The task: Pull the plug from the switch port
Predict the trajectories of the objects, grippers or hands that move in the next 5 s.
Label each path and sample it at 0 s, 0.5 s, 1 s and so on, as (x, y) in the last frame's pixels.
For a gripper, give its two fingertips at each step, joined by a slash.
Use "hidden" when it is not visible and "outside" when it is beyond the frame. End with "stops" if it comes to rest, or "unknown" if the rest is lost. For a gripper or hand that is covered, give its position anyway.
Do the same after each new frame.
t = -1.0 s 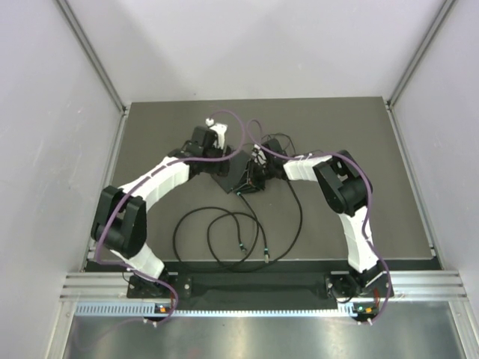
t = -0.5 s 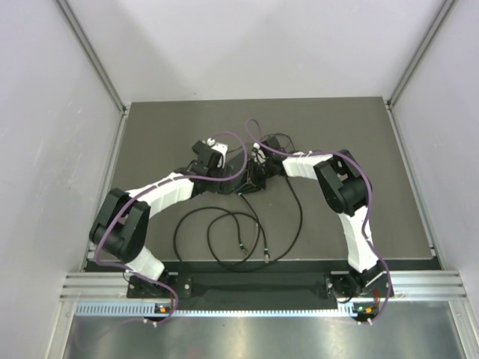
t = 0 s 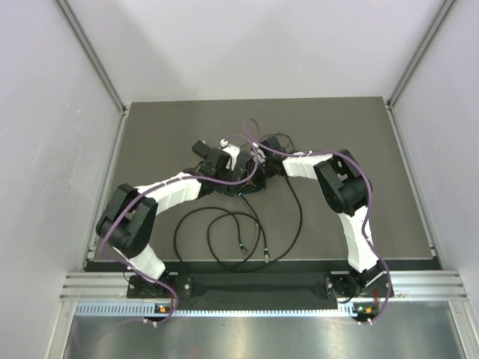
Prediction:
black ethernet cable: (218, 233) (219, 233) (218, 234) (218, 234) (237, 224) (265, 206) (272, 201) (270, 201) (270, 201) (282, 196) (314, 182)
black ethernet cable: (257, 230) (257, 230) (257, 230) (258, 230) (262, 227) (276, 217) (280, 216) (278, 218) (279, 217) (292, 207) (324, 187)
robot's left gripper: (215, 181)/(234, 189) (215, 183)/(233, 191) (216, 184)/(233, 190) (212, 183)/(229, 187) (210, 164)/(230, 169) (205, 158)/(226, 163) (199, 160)/(221, 164) (192, 163)/(213, 162) (189, 161)/(210, 161) stops
robot's right gripper: (237, 192)/(238, 192) (238, 191)/(240, 192) (240, 192)/(241, 192) (248, 195)/(250, 195) (280, 178)/(282, 178) (313, 155)/(315, 154) (316, 156)/(334, 152) (271, 163)/(283, 160) (270, 201)/(270, 201) (282, 196)/(282, 196) (329, 178)/(329, 178)

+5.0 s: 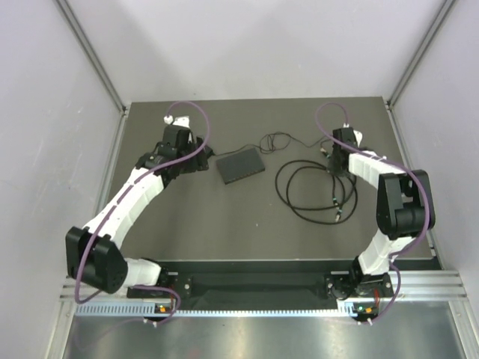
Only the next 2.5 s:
robot's left gripper: (184, 166)/(206, 163) (193, 175)/(206, 168) (201, 175)/(209, 171) (207, 168)/(215, 163) (203, 168)/(215, 163) (187, 168)/(210, 159)
robot's right gripper: (333, 172)/(334, 173) (279, 140)/(282, 141) (268, 155)/(269, 155) (262, 165)/(263, 165) (263, 171)/(265, 172) (274, 167)/(297, 165)

